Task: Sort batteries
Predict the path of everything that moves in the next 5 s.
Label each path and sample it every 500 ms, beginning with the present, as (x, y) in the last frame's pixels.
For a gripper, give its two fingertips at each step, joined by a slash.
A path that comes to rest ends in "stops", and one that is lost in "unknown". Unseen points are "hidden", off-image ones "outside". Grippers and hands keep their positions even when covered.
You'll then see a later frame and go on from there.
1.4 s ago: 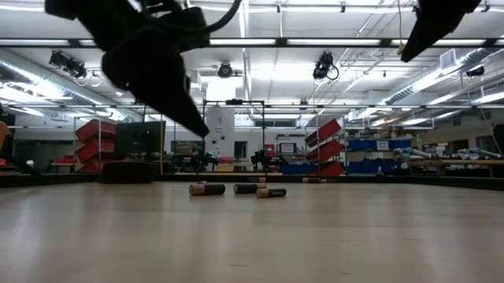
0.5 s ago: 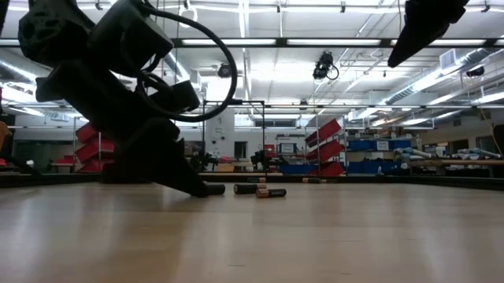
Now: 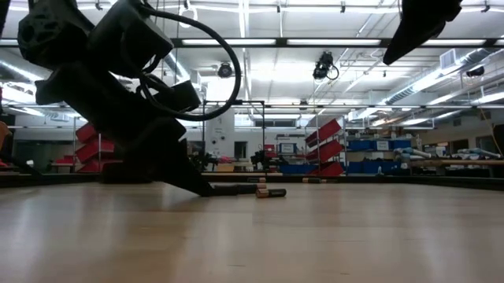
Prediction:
robot's left gripper: (204, 197)/(205, 198) (242, 58)/(242, 57) outside outside outside (257, 18)/(263, 8) (250, 49)/(258, 47) (247, 65)/(255, 63) (247, 98)/(256, 95) (244, 170)/(252, 174) (244, 197)/(249, 200)
robot's right gripper: (387, 61)/(387, 63) (342, 36)/(341, 40) outside outside outside outside outside outside outside/(476, 18) outside/(429, 3) outside/(424, 4)

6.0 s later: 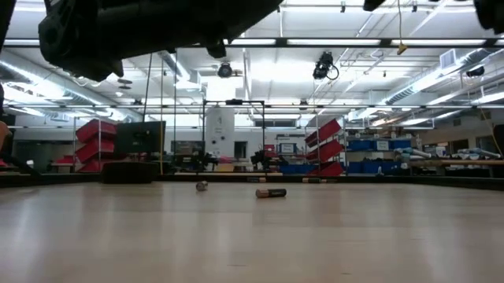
small black and copper battery: (271, 193) (271, 193) (271, 193) (271, 193) (271, 193) (271, 193) (271, 193) (271, 193) (276, 193) (281, 148) hidden
robot's left gripper: (277, 3)/(277, 2) outside outside (289, 16)/(293, 5) (267, 72)/(272, 69) (249, 82)/(250, 82) (265, 144)/(265, 147) (268, 197)/(273, 202) (264, 207)/(265, 208) (299, 91)/(299, 90) outside
robot's right gripper: outside outside outside outside (497, 102)/(497, 106) outside outside (450, 71)/(451, 91) (420, 56)/(418, 75) (359, 17)/(356, 30) outside

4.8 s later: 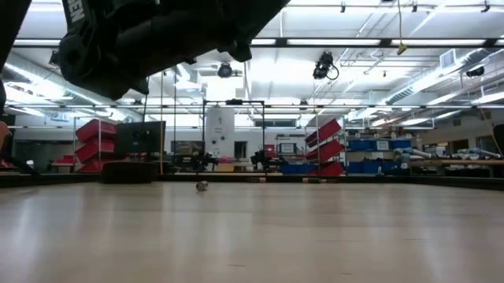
robot's left gripper: outside outside outside (312, 36)/(312, 16) (289, 93)/(301, 85) (280, 46)/(288, 35) (211, 137)/(222, 133) (190, 160)/(207, 156) (186, 185)/(204, 183) (187, 187)/(204, 188) (192, 201)/(197, 202)

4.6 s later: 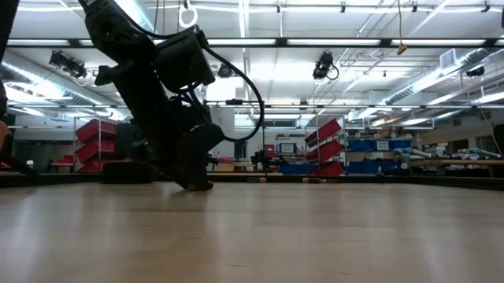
black and copper battery: (200, 186) (208, 186) (259, 119) hidden hidden hidden hidden hidden hidden hidden hidden
robot's left gripper: (188, 190)/(203, 192) (194, 200)/(195, 201) (251, 128)/(252, 127) outside outside outside (289, 24)/(291, 11) (288, 35)/(290, 23) (287, 42)/(289, 31) outside outside
robot's right gripper: outside outside (450, 31)/(445, 40) outside outside outside outside outside outside (408, 55)/(411, 62) (306, 92)/(306, 92)

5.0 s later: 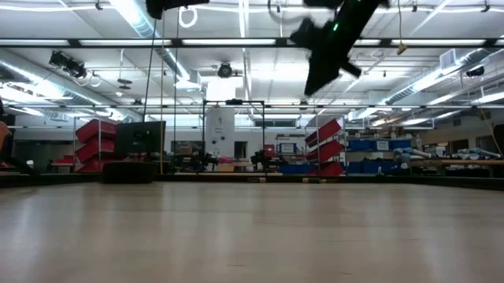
black and copper battery: (312, 180) (312, 180) (312, 180) (299, 181) (278, 183) (253, 186) (263, 188) (273, 190) (282, 186) (289, 175) (296, 163)
robot's left gripper: outside (190, 23)/(196, 21) (184, 32)/(190, 33) (183, 36)/(190, 39) (186, 46)/(190, 49) (174, 71)/(173, 73) (153, 63)/(154, 62) (152, 77)/(154, 76) (152, 86)/(153, 84) (159, 76)/(159, 73) (161, 74)/(161, 71)
robot's right gripper: (306, 92)/(306, 92) (295, 151)/(295, 151) (311, 172)/(311, 172) (305, 184)/(305, 184) (281, 154)/(282, 154) (257, 163)/(262, 162) (230, 182)/(240, 180) (230, 184)/(241, 183) (287, 149)/(280, 148) (289, 207)/(283, 199) (288, 204)/(288, 203)

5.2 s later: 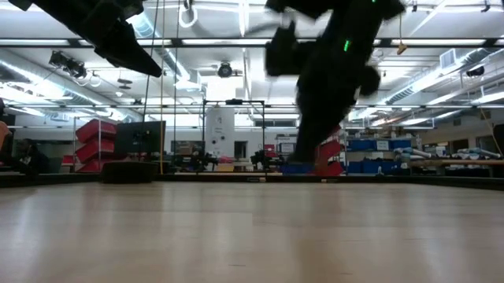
black and copper battery: (299, 159) (452, 85) hidden hidden hidden hidden hidden hidden hidden hidden hidden
small black and copper battery: (329, 181) (329, 181) (329, 181) (329, 181) (329, 181) (329, 181) (329, 181) (329, 181) (329, 181) (327, 181) (318, 182)
robot's left gripper: (160, 75)/(160, 72) (160, 75)/(159, 73) (162, 73)/(161, 71) (162, 72)/(161, 70) (171, 65)/(171, 63) (172, 64)/(171, 63) (175, 58)/(174, 58) stops
robot's right gripper: (296, 170)/(296, 170) (460, 59)/(461, 60) outside outside (336, 74)/(342, 76) (312, 127)/(312, 127) (321, 164)/(321, 164) (325, 188)/(325, 188) (326, 163)/(326, 163) (330, 185)/(330, 185) (306, 163)/(307, 163)

